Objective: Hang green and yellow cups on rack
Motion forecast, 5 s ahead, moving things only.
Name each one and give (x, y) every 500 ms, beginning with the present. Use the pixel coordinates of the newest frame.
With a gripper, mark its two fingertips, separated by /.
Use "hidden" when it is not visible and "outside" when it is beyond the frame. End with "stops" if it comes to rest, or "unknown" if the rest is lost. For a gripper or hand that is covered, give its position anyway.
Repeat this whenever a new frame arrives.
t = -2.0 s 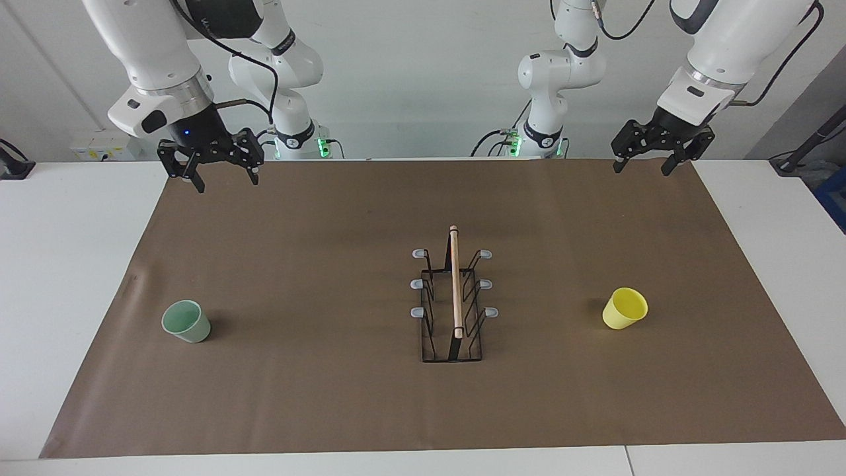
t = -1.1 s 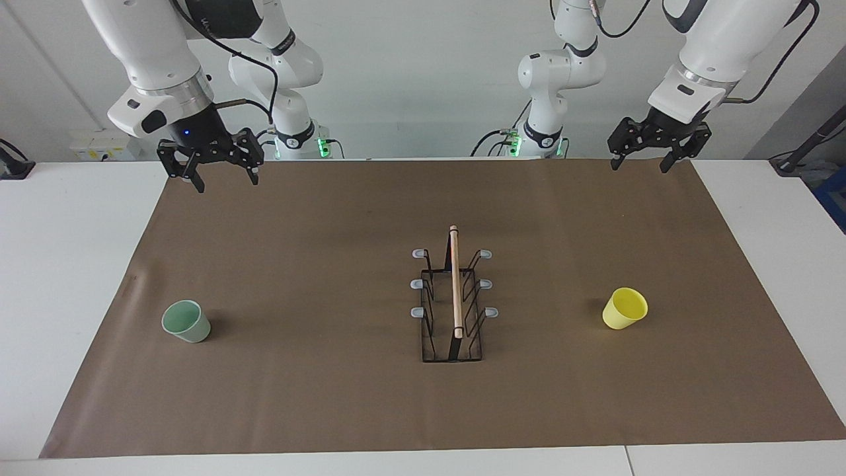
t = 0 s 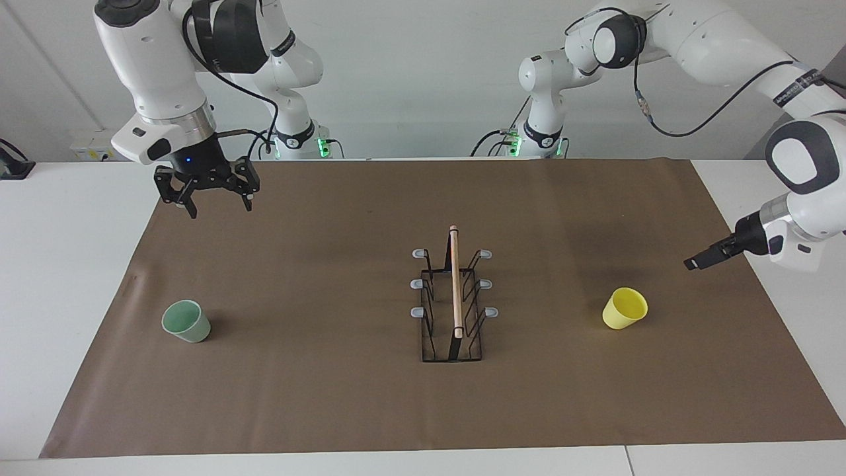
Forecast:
robot's left gripper: (690, 262)/(718, 247) (712, 301)/(704, 272) (720, 291)/(688, 262) (682, 285)/(648, 263) (663, 299)/(628, 278) (657, 306)/(620, 286) (647, 312)/(610, 294) (641, 315)/(604, 297) (643, 316)/(605, 298) (643, 318)/(606, 301) (645, 322)/(607, 305)
robot's right gripper: (196, 214)/(247, 208) (168, 215)/(215, 196) (216, 258)/(242, 232) (218, 295)/(233, 266) (227, 317)/(231, 285) (239, 333)/(235, 301) (229, 335)/(222, 304) (212, 340)/(206, 310) (203, 343)/(196, 314) (193, 344)/(187, 317) (185, 345)/(178, 319)

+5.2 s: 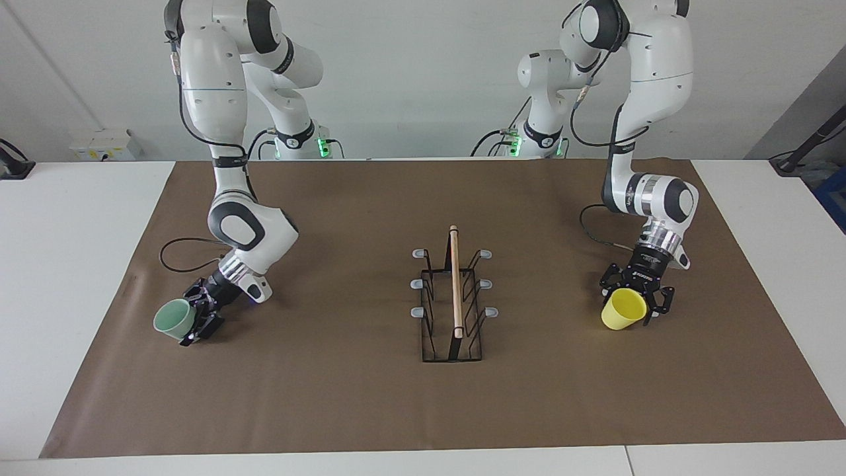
green cup: (177, 320) (178, 315) (209, 297) (240, 279) (275, 257) (313, 242) (338, 237) (351, 236) (372, 240) (398, 246) (414, 251)
yellow cup: (624, 308) (625, 308) (637, 305) (649, 302) (663, 295) (680, 290) (695, 283) (702, 271) (684, 258) (662, 249) (654, 245)
robot's left gripper: (646, 325)/(608, 307) (637, 329)/(599, 311) (629, 331)/(603, 319) (653, 330)/(627, 318) (673, 323)/(653, 310) (685, 317)/(679, 303) (700, 309)/(705, 294) (706, 297)/(718, 279) (691, 282)/(705, 260) (674, 272)/(688, 248) (663, 267)/(676, 243)
robot's right gripper: (183, 344)/(176, 320) (182, 343)/(176, 326) (183, 338)/(182, 320) (221, 311)/(227, 293) (274, 280)/(289, 262) (319, 262)/(337, 243) (342, 261)/(360, 238) (363, 256)/(379, 230) (381, 262)/(398, 239) (404, 269)/(422, 247) (425, 271)/(443, 250)

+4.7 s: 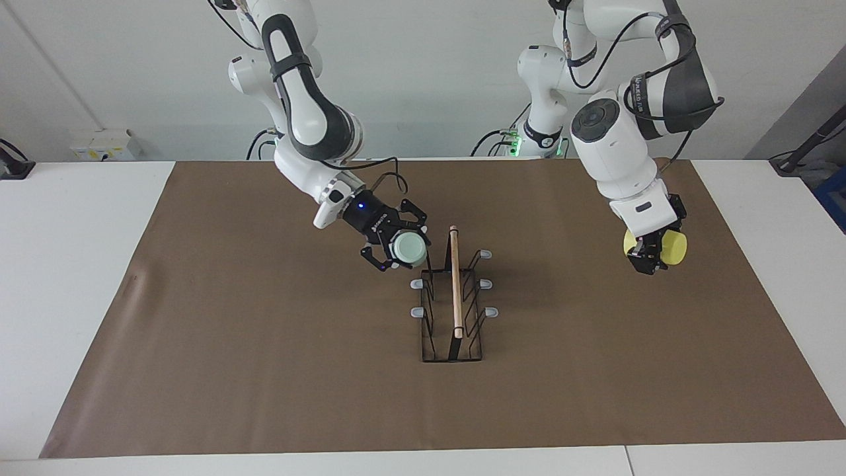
green cup: (408, 249) (418, 253) (421, 260) (422, 263) stops
yellow cup: (656, 246) (653, 245) (652, 245) (643, 245) (625, 243) (598, 240) (574, 236) (552, 243) (533, 247) (518, 242) (506, 237)
robot's left gripper: (666, 268)/(679, 244) (663, 267)/(676, 242) (662, 267)/(676, 242) (655, 267)/(666, 243) (636, 267)/(644, 242) (612, 262)/(621, 238) (582, 256)/(593, 234) (563, 259)/(575, 237) (543, 272)/(552, 251) (530, 260)/(537, 240) (513, 254)/(522, 234)
robot's right gripper: (416, 269)/(434, 247) (423, 274)/(440, 253) (425, 280)/(441, 261) (427, 281)/(443, 262) (408, 286)/(435, 261) (394, 277)/(423, 255) (382, 278)/(410, 257) (343, 301)/(366, 281) (288, 313)/(300, 289) (234, 289)/(240, 260) (253, 231)/(263, 194)

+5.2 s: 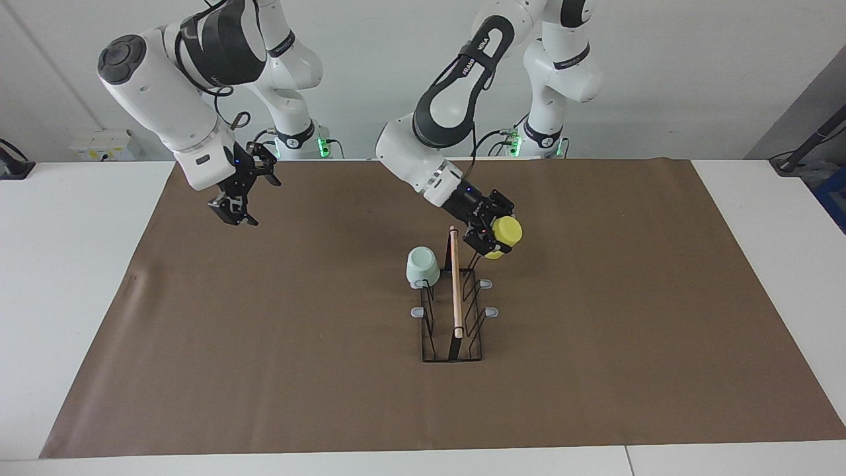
yellow cup: (502, 237) (499, 240) (495, 244) (489, 251) (481, 263) stops
robot's left gripper: (513, 254)/(522, 234) (511, 256)/(520, 237) (506, 261)/(515, 243) (499, 265)/(510, 246) (492, 266)/(507, 239) (513, 264)/(527, 234) (570, 272)/(582, 241) (616, 289)/(629, 261) (650, 285)/(673, 263) (643, 243)/(683, 234) (625, 175)/(669, 172)
robot's right gripper: (254, 222)/(276, 186) (249, 202)/(286, 180) (248, 196)/(288, 180) (232, 202)/(274, 188) (216, 186)/(263, 180) (216, 185)/(263, 181) (208, 186)/(257, 183) stops

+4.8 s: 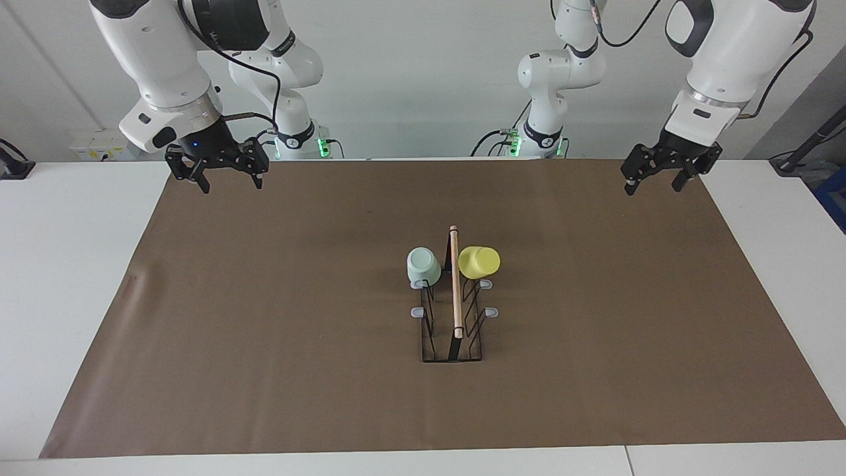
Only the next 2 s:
robot's left gripper: (632, 193)/(676, 189) (625, 170)/(670, 168) stops

